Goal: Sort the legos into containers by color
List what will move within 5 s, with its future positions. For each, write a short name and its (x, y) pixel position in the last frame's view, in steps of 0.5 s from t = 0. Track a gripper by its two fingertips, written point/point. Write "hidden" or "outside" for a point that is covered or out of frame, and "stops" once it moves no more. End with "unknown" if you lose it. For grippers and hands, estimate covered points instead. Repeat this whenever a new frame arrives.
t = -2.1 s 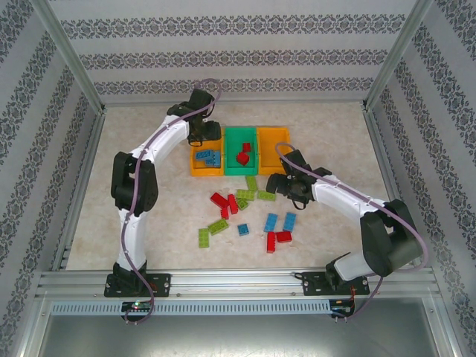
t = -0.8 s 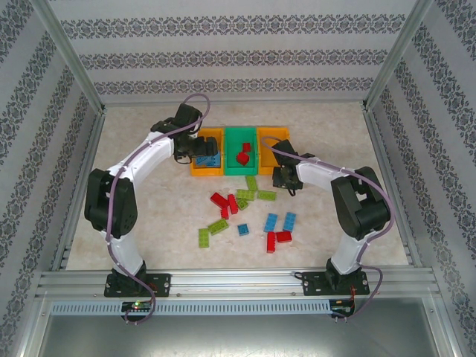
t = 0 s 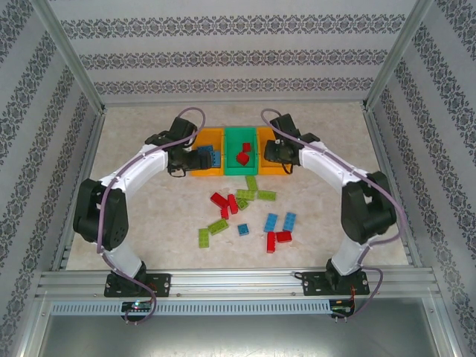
long red brick: (271, 242) (271, 242) (271, 242) (271, 242) hidden hidden hidden hidden (240, 146) (239, 148) (239, 150)
robot's left gripper: (182, 166)/(205, 164) (193, 178)/(216, 179) (198, 185)/(222, 186) (193, 184)/(219, 185) (191, 182)/(217, 183) (190, 181)/(216, 183) (188, 180)/(214, 181) (188, 180)/(214, 181) (193, 192)/(218, 188) (202, 206)/(225, 195) (206, 208)/(226, 195)
robot's right gripper: (271, 154)/(278, 155) (266, 154)/(278, 156) (263, 159)/(283, 162) (265, 217)/(285, 218) (264, 246)/(282, 246) (268, 243)/(275, 243) (258, 226)/(265, 225) (247, 167)/(253, 168) (234, 143)/(243, 144) (231, 142)/(246, 145) (240, 135)/(258, 138)

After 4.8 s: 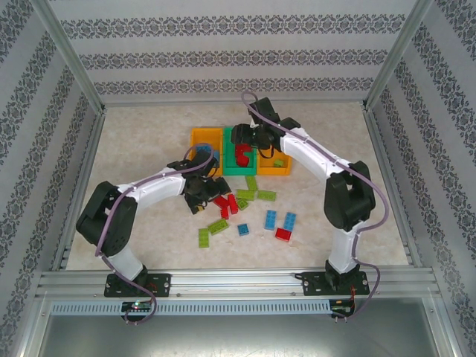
wide red brick: (283, 234) (283, 234) (283, 234) (283, 234) (283, 234) (283, 234) (283, 234) (279, 235) (274, 236) (269, 236) (267, 236)
long red brick: (219, 200) (219, 200) (219, 201) (218, 203) (218, 185) (231, 154) (236, 149) (233, 155) stops
robot's left gripper: (204, 208)/(226, 195) (209, 206)/(226, 193) (213, 205)/(224, 196) (214, 204)/(220, 199) (209, 191)/(216, 186) (230, 140)/(238, 138) (232, 146)/(242, 146) (224, 148)/(245, 150) (217, 143)/(243, 145) (212, 151)/(238, 152) (202, 153)/(229, 152)
robot's right gripper: (236, 138)/(252, 141) (255, 143)/(273, 146) (275, 150)/(293, 155) (284, 153)/(302, 159) (288, 171)/(306, 177) (287, 191)/(305, 197) (284, 214)/(303, 222) (278, 225)/(295, 235) (262, 228)/(280, 237) (262, 233)/(283, 234) (252, 238)/(270, 223)

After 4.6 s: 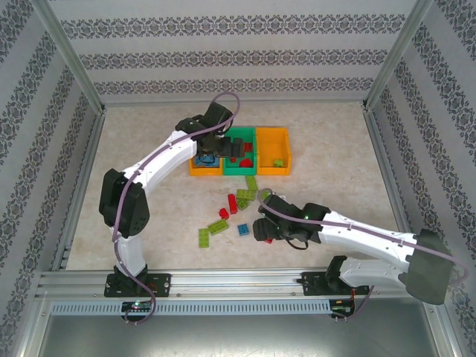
wide red brick: (268, 237) (267, 236) (267, 236) (267, 236) (268, 235) hidden hidden hidden (241, 152) stops
robot's left gripper: (211, 151)/(236, 152) (199, 153)/(226, 153) (191, 160)/(216, 157) (187, 162)/(211, 157) (186, 161)/(210, 156) (185, 163)/(208, 158) (184, 164)/(208, 159) (182, 175)/(205, 169) (192, 186)/(216, 182) (209, 193)/(231, 193) (217, 198)/(237, 197)
robot's right gripper: (260, 231)/(281, 228) (251, 239)/(269, 224) (257, 248)/(272, 231) (264, 248)/(276, 232) (265, 239)/(270, 230) (263, 234)/(268, 227) (245, 203)/(251, 197) (238, 163)/(245, 160) (238, 147)/(248, 147) (235, 146)/(252, 146) (246, 144)/(269, 147)

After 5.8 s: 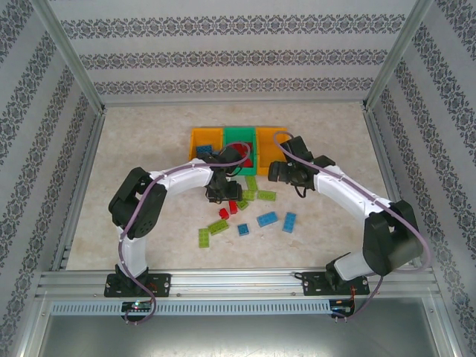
long red brick: (232, 204) (227, 203) (221, 203) (228, 172) (231, 151) (237, 152) stops
robot's left gripper: (222, 200)/(236, 200) (221, 201)/(230, 201) (219, 200)/(225, 201) (227, 165)/(232, 166) (228, 146)/(234, 147) (225, 144)/(242, 144) (214, 149)/(236, 149) (209, 159)/(231, 160) (205, 163)/(228, 163) (199, 163)/(224, 164) (193, 166)/(219, 167)
robot's right gripper: (275, 174)/(299, 177) (277, 182)/(301, 184) (278, 185)/(302, 186) (274, 192)/(297, 194) (268, 193)/(289, 198) (266, 195)/(284, 202) (273, 203)/(289, 209) (265, 190)/(289, 190) (259, 201)/(284, 200) (263, 206)/(283, 205) (267, 202)/(283, 202)

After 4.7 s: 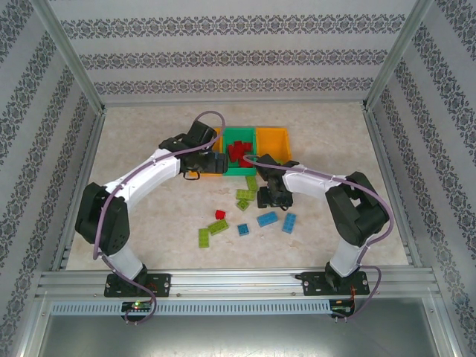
long green brick: (271, 202) hidden hidden (269, 151) (270, 156) stops
robot's left gripper: (196, 165)/(221, 166) (189, 168)/(215, 170) (191, 190)/(216, 197) (200, 211)/(221, 225) (209, 217)/(226, 233) (213, 220)/(227, 233) (216, 224)/(225, 233) (221, 222)/(226, 227) (231, 215)/(237, 220) (257, 189)/(263, 193) (269, 145)/(275, 147)
robot's right gripper: (265, 205)/(281, 204) (270, 188)/(286, 189) (269, 155)/(284, 158) (263, 149)/(282, 153) (259, 147)/(282, 153) (267, 145)/(291, 153) (279, 149)/(302, 158) (282, 152)/(305, 161) (288, 153)/(311, 163) (292, 160)/(315, 171) (296, 184)/(318, 196)

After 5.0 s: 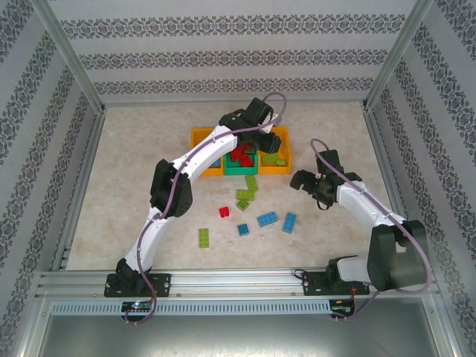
long green brick: (251, 183) (251, 183) (251, 183) (251, 183) (251, 183) hidden hidden hidden hidden (273, 156) (273, 156)
robot's left gripper: (269, 145)/(276, 147) (267, 143)/(277, 143) (263, 142)/(285, 142) (238, 136)/(261, 136) (196, 154)/(218, 147) (185, 161)/(207, 154) (183, 163)/(206, 157) (200, 175)/(224, 177) (207, 186)/(230, 193) (199, 198)/(224, 205) (185, 228)/(211, 227)
robot's right gripper: (296, 184)/(318, 195) (295, 196)/(316, 208) (282, 199)/(305, 206) (250, 183)/(272, 185) (242, 183)/(259, 182) (249, 184)/(256, 184) (263, 181)/(270, 180) (274, 148)/(281, 149) (268, 147)/(283, 149) (264, 146)/(284, 150) (272, 152)/(292, 157)

